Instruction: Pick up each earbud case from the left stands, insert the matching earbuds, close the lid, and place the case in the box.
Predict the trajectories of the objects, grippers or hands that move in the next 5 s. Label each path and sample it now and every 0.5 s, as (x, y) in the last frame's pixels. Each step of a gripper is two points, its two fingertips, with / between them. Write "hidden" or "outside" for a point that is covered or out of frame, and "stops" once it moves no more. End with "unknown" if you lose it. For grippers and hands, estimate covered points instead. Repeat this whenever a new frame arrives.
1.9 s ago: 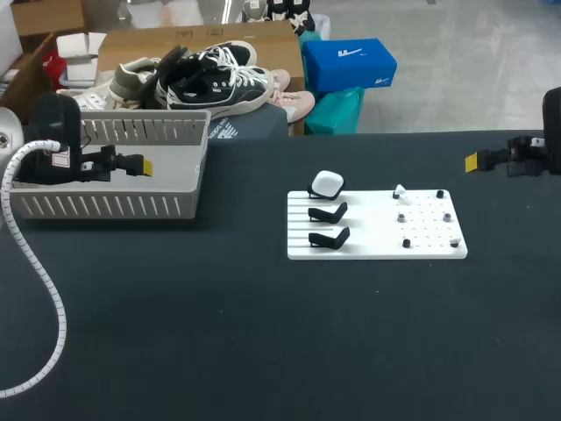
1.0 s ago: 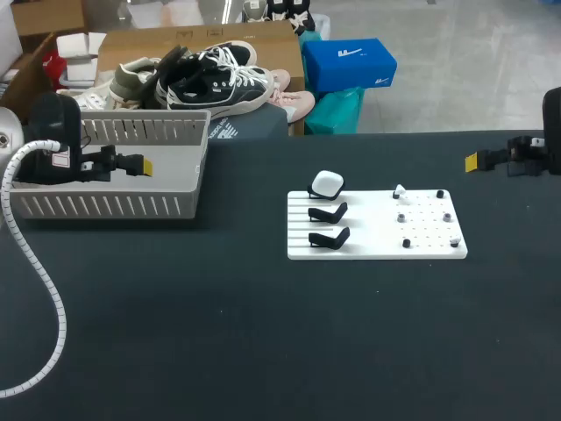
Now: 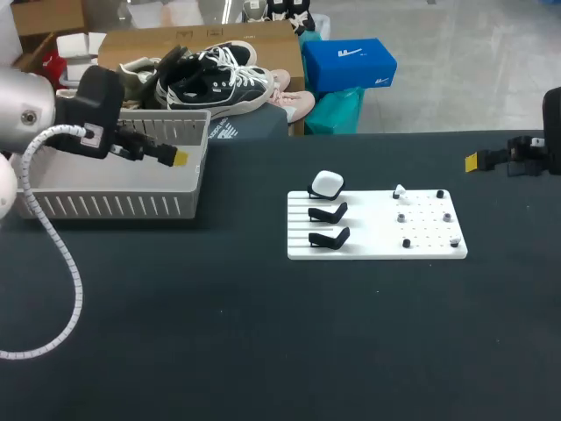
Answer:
robot's left gripper: (153, 146)/(184, 159) (209, 141)/(223, 169) (252, 147)/(258, 177) (274, 158)/(276, 186) (288, 164)/(292, 193) (298, 164)/(303, 191) (306, 171)/(308, 190) (313, 175)/(314, 192) (317, 174)/(318, 192) (320, 176)/(320, 191) (323, 178)/(323, 192)

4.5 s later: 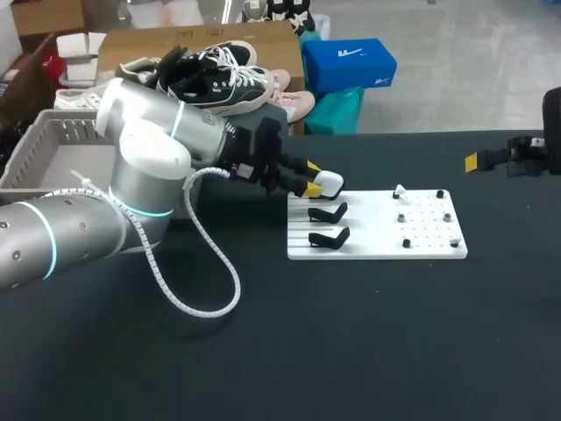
white earbud case: (327, 183) (325, 181) (323, 178) (319, 173) (312, 167) (308, 174) (306, 180) (308, 181) (323, 183) (342, 184) (348, 186)
robot's left gripper: (320, 176)/(320, 191) (323, 178)/(323, 192) (324, 181)/(325, 189) (317, 173)/(317, 181) (310, 167)/(309, 175) (308, 177)/(307, 186) (304, 180)/(303, 190) (303, 180)/(303, 191) (327, 184)/(327, 195) (342, 183)/(342, 193) (348, 186)/(347, 197)
robot's right gripper: (469, 166)/(508, 169) (469, 166)/(508, 169) (469, 166)/(508, 169) (469, 166)/(508, 169) (469, 166)/(508, 169) (469, 166)/(508, 169) (469, 166)/(508, 169) (469, 166)/(508, 169) (469, 166)/(508, 169) (458, 168)/(496, 166) (412, 185)/(449, 173)

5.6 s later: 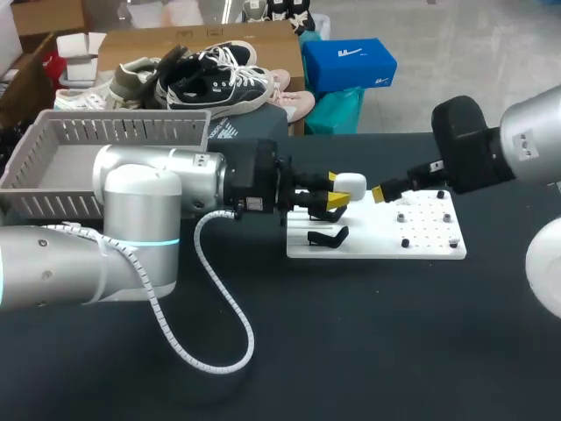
robot's right gripper: (377, 196)/(416, 183) (360, 199)/(399, 189) (354, 196)/(393, 186) (353, 195)/(392, 186) (355, 194)/(394, 185) (355, 195)/(394, 186) (354, 193)/(394, 183) (356, 178)/(395, 168) (393, 181)/(435, 167) (440, 220)/(488, 202) (446, 240)/(487, 222)

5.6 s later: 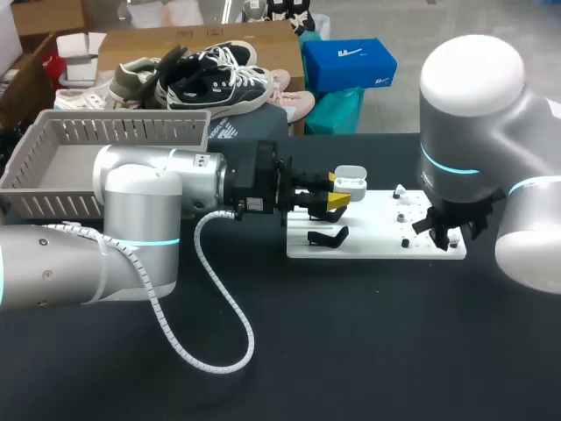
white earbud: (454, 240) (454, 240) (454, 240) (455, 240) (456, 235) (449, 216) (425, 188) (386, 175) (364, 177) (368, 177) hidden
robot's right gripper: (447, 244)/(470, 234) (447, 245)/(466, 237) (451, 243)/(463, 238) (453, 243)/(461, 240) (453, 240)/(461, 237) (452, 222)/(461, 219) (421, 188)/(430, 183) (377, 180)/(385, 175) (359, 182)/(366, 177) (366, 180)/(374, 175) (373, 176)/(382, 175)

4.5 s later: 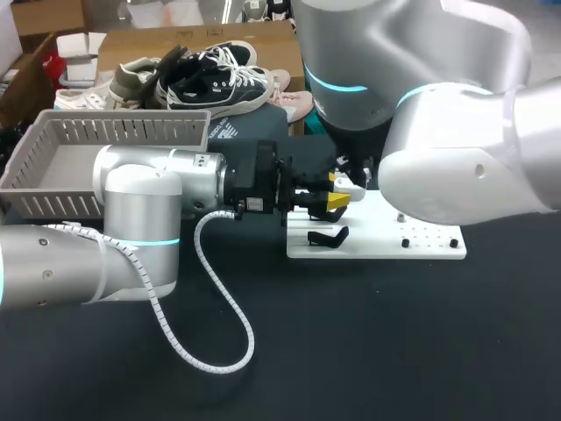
white earbud: (368, 177) hidden (376, 170) (370, 169) (362, 169) (359, 174) (356, 178) (357, 178) stops
robot's right gripper: (366, 180)/(374, 175) (373, 176)/(382, 175) (375, 174)/(384, 173) (369, 173)/(378, 174) (360, 169)/(370, 170) (356, 177)/(365, 177) (355, 178)/(364, 179) (356, 180)/(365, 180) (357, 182)/(365, 182) (350, 175)/(374, 176) (375, 151)/(409, 156)

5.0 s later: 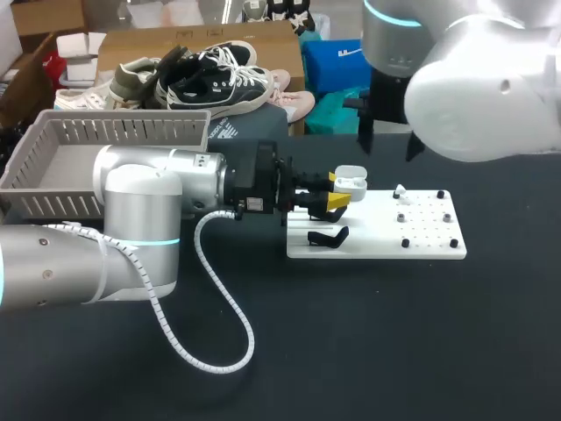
robot's right gripper: (375, 151)/(409, 156) (419, 145)/(449, 150) (411, 159)/(447, 167) (407, 171)/(431, 177) (400, 184)/(422, 191) (396, 188)/(416, 194) (393, 189)/(411, 195) (392, 190)/(409, 195) (394, 191)/(407, 195) stops

